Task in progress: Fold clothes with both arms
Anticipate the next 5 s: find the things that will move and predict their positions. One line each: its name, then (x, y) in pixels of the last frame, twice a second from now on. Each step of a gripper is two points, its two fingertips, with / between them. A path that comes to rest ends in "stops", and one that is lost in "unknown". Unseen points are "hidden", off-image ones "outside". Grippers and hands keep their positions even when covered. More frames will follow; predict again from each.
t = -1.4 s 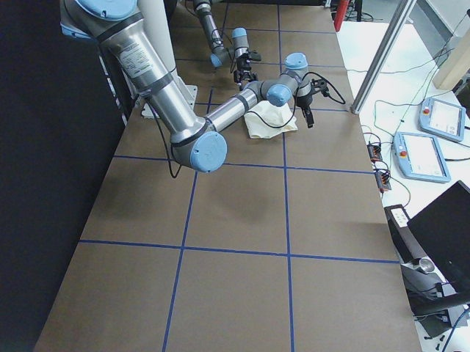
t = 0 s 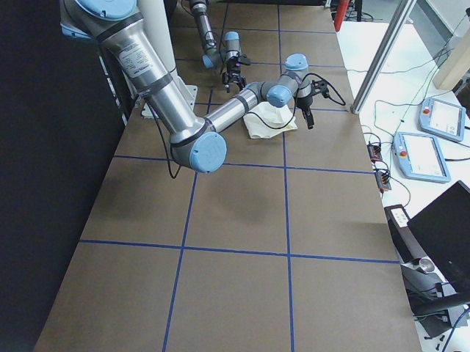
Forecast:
robot's left gripper: (241, 96)/(229, 94) (244, 89)/(232, 86) (245, 87)/(238, 83) (240, 93)/(237, 88) (238, 95)/(236, 90) (237, 90)/(235, 83) (242, 92)/(243, 85) (243, 95)/(246, 89) (244, 96)/(246, 91) (251, 89)/(253, 84) (268, 68)/(269, 67)
robot's right gripper: (305, 115)/(310, 128) (305, 115)/(310, 128) (305, 115)/(310, 128) (305, 115)/(310, 128) (304, 115)/(310, 128) (304, 115)/(310, 128) (304, 115)/(310, 128) (304, 115)/(310, 128) (305, 116)/(310, 128) (306, 115)/(312, 129) (315, 127)/(323, 141)

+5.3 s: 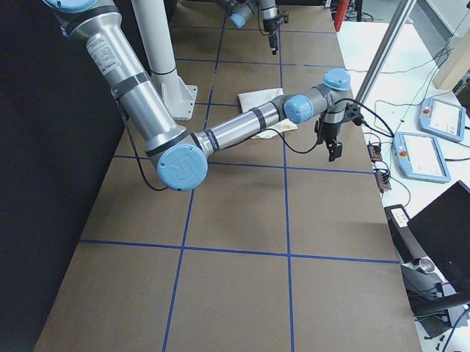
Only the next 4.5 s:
robot's left gripper: (278, 48)/(276, 52) (290, 5)/(285, 12) outside outside outside outside outside outside stops
robot's right gripper: (321, 149)/(332, 165) (316, 184)/(327, 205) (289, 222)/(295, 248) (274, 235)/(277, 262) (267, 235)/(270, 262) (266, 235)/(269, 261) stops

